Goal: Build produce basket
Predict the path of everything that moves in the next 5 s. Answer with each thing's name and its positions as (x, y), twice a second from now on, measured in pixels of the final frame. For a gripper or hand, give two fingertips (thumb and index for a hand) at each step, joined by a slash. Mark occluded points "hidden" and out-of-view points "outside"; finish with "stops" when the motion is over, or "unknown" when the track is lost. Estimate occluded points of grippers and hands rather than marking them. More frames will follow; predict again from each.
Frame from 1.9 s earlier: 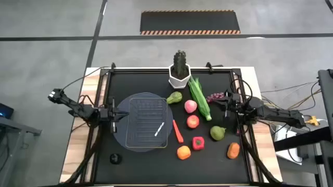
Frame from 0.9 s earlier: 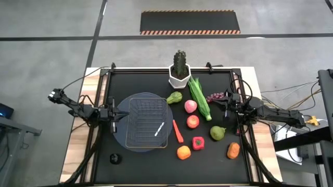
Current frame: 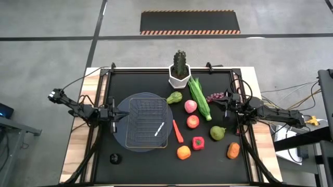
left gripper: (129, 113)/(129, 114) (129, 113)/(129, 114) (125, 106)/(123, 112) (122, 100)/(118, 111) (126, 97)/(121, 111) (165, 107)/(163, 113) (194, 113)/(194, 115) (198, 113)/(198, 117) (199, 112)/(199, 121) (196, 112)/(197, 128) (194, 113)/(195, 129)
right gripper: (212, 100)/(212, 101) (212, 100)/(212, 101) (213, 100)/(213, 101) (214, 100)/(214, 101) (216, 101)/(216, 102) (219, 106)/(220, 107) (223, 110)/(223, 111) (228, 113)/(228, 115) (231, 115)/(232, 117) stops

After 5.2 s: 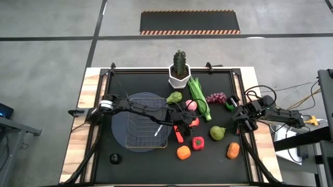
red apple: (193, 122) (193, 122) (193, 122) (194, 122) (194, 123) (194, 122) (192, 120) (166, 119) (150, 115) hidden hidden
left gripper: (193, 114)/(194, 129) (193, 114)/(194, 129) (193, 115)/(194, 129) (194, 116)/(195, 129) (194, 117)/(195, 128) (194, 116)/(195, 127) (191, 113)/(193, 125) (168, 112)/(169, 124) (152, 109)/(150, 121) (149, 110)/(147, 121) (148, 109)/(146, 121)

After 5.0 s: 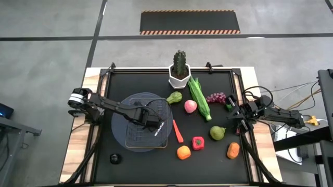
left gripper: (148, 109)/(146, 121) (149, 107)/(145, 123) (157, 106)/(157, 123) (167, 107)/(169, 126) (166, 109)/(167, 125) (161, 109)/(161, 119) (158, 112)/(158, 114) stops
right gripper: (226, 116)/(227, 118) (226, 116)/(227, 118) (226, 116)/(227, 118) (225, 116)/(226, 118) (221, 112)/(221, 114) (213, 102)/(213, 106) (206, 95)/(206, 101) (199, 93)/(199, 102) (196, 95)/(193, 104) (190, 98)/(188, 109) (191, 100)/(188, 112)

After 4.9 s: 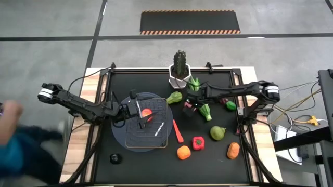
pink peach: (190, 106) (190, 106) (190, 106) (182, 111) (182, 113) (184, 114) (184, 115) (175, 118) (167, 122) (159, 124) (153, 126)
left gripper: (158, 111)/(158, 113) (158, 111)/(158, 113) (158, 111)/(158, 113) (156, 104)/(157, 119) (163, 104)/(165, 121) (172, 106)/(175, 123) (178, 108)/(181, 124) (173, 111)/(173, 126) (168, 115)/(166, 129) (162, 118)/(158, 131) (156, 119)/(152, 132)
right gripper: (191, 99)/(188, 112) (191, 101)/(189, 112) (191, 101)/(189, 111) (185, 104)/(183, 114) (185, 105)/(185, 115) (187, 105)/(188, 116) (189, 105)/(191, 116) (193, 105)/(195, 117) (196, 105)/(200, 117) (199, 106)/(203, 117) (198, 106)/(203, 118)
human hand: (11, 102)/(18, 105) (67, 38)/(71, 42) outside outside outside outside outside outside outside outside outside

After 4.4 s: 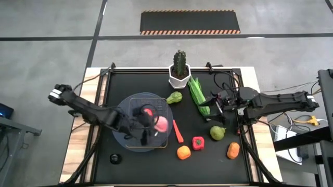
pink peach: (160, 124) (154, 125) (148, 127) (143, 128) stops
left gripper: (163, 117)/(160, 130) (157, 119)/(153, 132) (151, 120)/(147, 133) (145, 122)/(140, 134) (149, 118)/(145, 134) (155, 117)/(152, 135) (165, 120)/(163, 138) (168, 122)/(167, 138) (168, 122)/(168, 137) (169, 122)/(169, 137) (171, 122)/(171, 137)
right gripper: (199, 105)/(203, 117) (198, 106)/(203, 118) (198, 107)/(202, 119) (198, 108)/(202, 119) (197, 106)/(198, 117) (196, 103)/(196, 114) (199, 95)/(196, 107) (201, 95)/(197, 106) (201, 98)/(199, 105) stops

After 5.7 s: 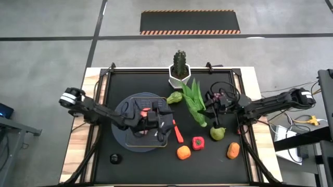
corn in green husk: (195, 103) (189, 109) (186, 112) (184, 114) (178, 114) (169, 108) (165, 101) stops
left gripper: (174, 111)/(176, 125) (179, 106)/(181, 122) (185, 113)/(186, 120) (188, 117)/(189, 119) (182, 117)/(182, 118) (171, 110)/(171, 113) (165, 102)/(165, 105) (166, 103)/(167, 106) (165, 100)/(168, 108) (163, 97)/(168, 110) (162, 96)/(168, 110)
right gripper: (198, 108)/(197, 112) (194, 114)/(193, 118) (190, 116)/(190, 120) (190, 115)/(191, 122) (193, 111)/(196, 124) (195, 111)/(199, 123) (194, 112)/(198, 124) (193, 114)/(197, 125) stops

